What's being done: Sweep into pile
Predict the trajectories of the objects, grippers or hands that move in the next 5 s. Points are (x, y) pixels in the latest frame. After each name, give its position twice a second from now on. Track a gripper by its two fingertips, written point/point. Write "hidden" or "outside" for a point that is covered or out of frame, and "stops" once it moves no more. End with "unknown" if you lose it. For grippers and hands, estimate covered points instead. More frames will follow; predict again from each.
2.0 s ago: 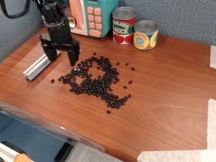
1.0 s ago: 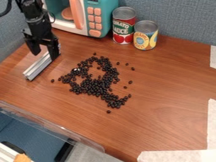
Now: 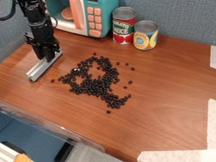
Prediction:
silver aluminum bar: (45, 64) (46, 65) (46, 65) (47, 60) (75, 58) (118, 70) (134, 90) (131, 93) (119, 85) (114, 85) (117, 88)
black beans: (96, 81) (96, 81) (96, 81) (96, 81) (96, 81) (96, 81) (96, 81) (95, 80) (92, 79) (90, 78) (88, 78)
black robot gripper: (41, 59)/(49, 62) (39, 64)/(56, 69) (42, 65)/(52, 68) (41, 60)/(52, 64) (71, 58)/(83, 62) (114, 70)/(125, 75) (129, 91)/(140, 97) (125, 95)/(136, 100) (114, 87)/(124, 92) (109, 86)/(120, 91) (112, 89)/(122, 95)

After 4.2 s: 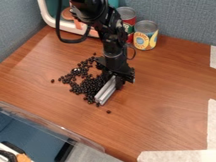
silver aluminum bar: (113, 83) (115, 86) (118, 89) (120, 92) (122, 102) (118, 103) (105, 93) (95, 88) (91, 86) (112, 70) (133, 71)
black beans: (90, 78) (89, 78) (88, 78) (86, 78) (86, 77) (86, 77) (86, 77) (84, 76) stops
black robot gripper: (108, 85)/(118, 90) (110, 87)/(121, 93) (113, 90)/(123, 96) (115, 93)/(126, 99) (117, 102)/(128, 108) (115, 103)/(124, 110) (104, 94)/(111, 100) (94, 88)/(101, 94) (91, 85)/(98, 91) (108, 71)/(118, 77) (127, 73)/(138, 77)

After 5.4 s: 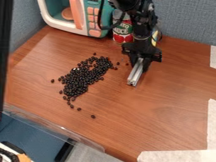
silver aluminum bar: (140, 64) (132, 62) (115, 63) (101, 67) (102, 67) (114, 64) (119, 89) (119, 99) (111, 97) (99, 92) (87, 87)
black beans: (84, 77) (84, 77) (83, 77) (80, 78) (79, 78) (79, 78) (79, 78) (79, 78) (79, 78) (79, 78) (78, 77)
black robot gripper: (134, 68)/(144, 72) (126, 65)/(137, 67) (109, 66)/(121, 68) (96, 70)/(107, 72) (96, 70)/(108, 72) (108, 68)/(120, 70) (113, 92)/(124, 97) (115, 100)/(125, 106) (110, 97)/(117, 104) (98, 93)/(103, 99) (86, 88)/(92, 94)

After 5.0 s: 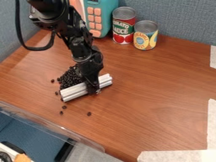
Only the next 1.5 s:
silver aluminum bar: (87, 87) (91, 95) (96, 104) (100, 110)
black robot gripper: (86, 88)/(92, 94) (91, 96)/(96, 103) (95, 104)/(101, 111) (99, 110)/(105, 118)

